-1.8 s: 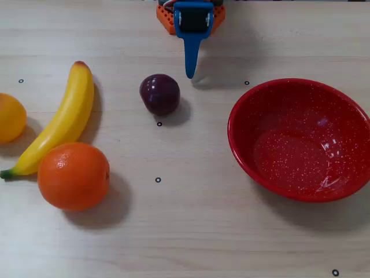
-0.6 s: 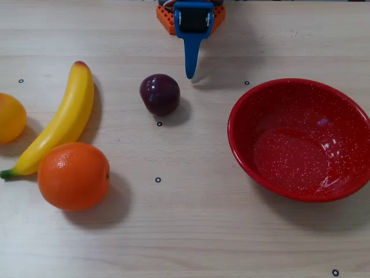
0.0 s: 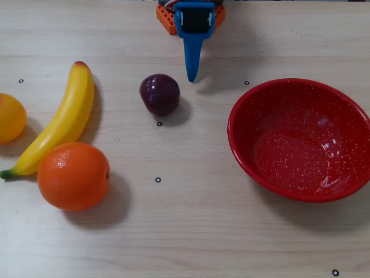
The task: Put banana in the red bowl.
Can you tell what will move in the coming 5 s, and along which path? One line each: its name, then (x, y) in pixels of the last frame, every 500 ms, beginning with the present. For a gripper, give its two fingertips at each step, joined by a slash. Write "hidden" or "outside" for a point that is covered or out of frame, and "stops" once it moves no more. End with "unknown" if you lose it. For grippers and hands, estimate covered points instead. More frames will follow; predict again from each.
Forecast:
blue gripper: (191, 81)/(191, 76) (191, 82)/(190, 77) (185, 79)/(182, 65) (173, 79)/(172, 60) (144, 87)/(151, 63) (110, 94)/(131, 67) (78, 97)/(114, 72) (45, 100)/(98, 77) (40, 101)/(95, 82) (47, 107)/(100, 89) (45, 116)/(98, 101)

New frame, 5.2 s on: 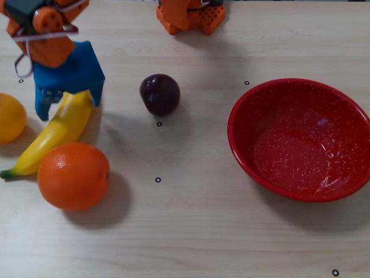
yellow banana: (61, 123) (64, 125) (66, 126) (67, 127) (67, 128) (75, 127) (91, 115) (124, 92) (192, 76) (247, 71) (292, 73)
large orange: (73, 176) (73, 176) (73, 176) (148, 212) (241, 258) (313, 273) hidden hidden hidden hidden hidden
blue gripper: (45, 120)/(97, 106) (49, 128)/(102, 115) (50, 130)/(101, 117) (53, 129)/(96, 117) (56, 128)/(91, 117) (61, 128)/(94, 114) (73, 121)/(107, 99) (108, 109)/(136, 80) (182, 101)/(189, 71) (243, 98)/(232, 69) (296, 98)/(267, 72)

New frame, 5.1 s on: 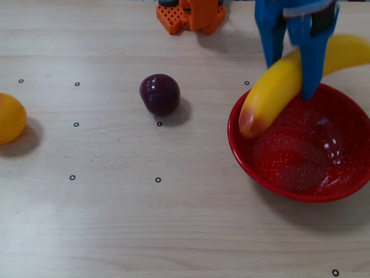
yellow banana: (301, 74) (293, 107) (297, 111) (301, 114) (305, 118) (304, 115) stops
large orange: hidden hidden hidden hidden (362, 248) (350, 277) hidden hidden hidden hidden hidden
blue gripper: (307, 98)/(274, 72) (300, 125)/(269, 99) (304, 129)/(271, 104) (318, 134)/(268, 106) (318, 131)/(272, 111) (273, 104)/(263, 99) (217, 68)/(215, 63) (197, 69)/(197, 64) (187, 79)/(187, 74) (181, 85)/(182, 80) (183, 84)/(184, 80)

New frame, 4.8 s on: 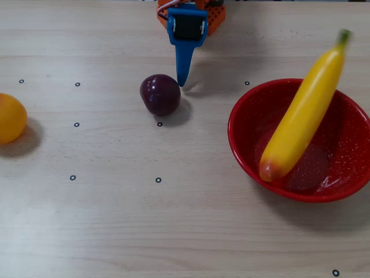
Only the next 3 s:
blue gripper: (181, 86)/(182, 81) (187, 82)/(187, 78) (194, 79)/(194, 74) stops

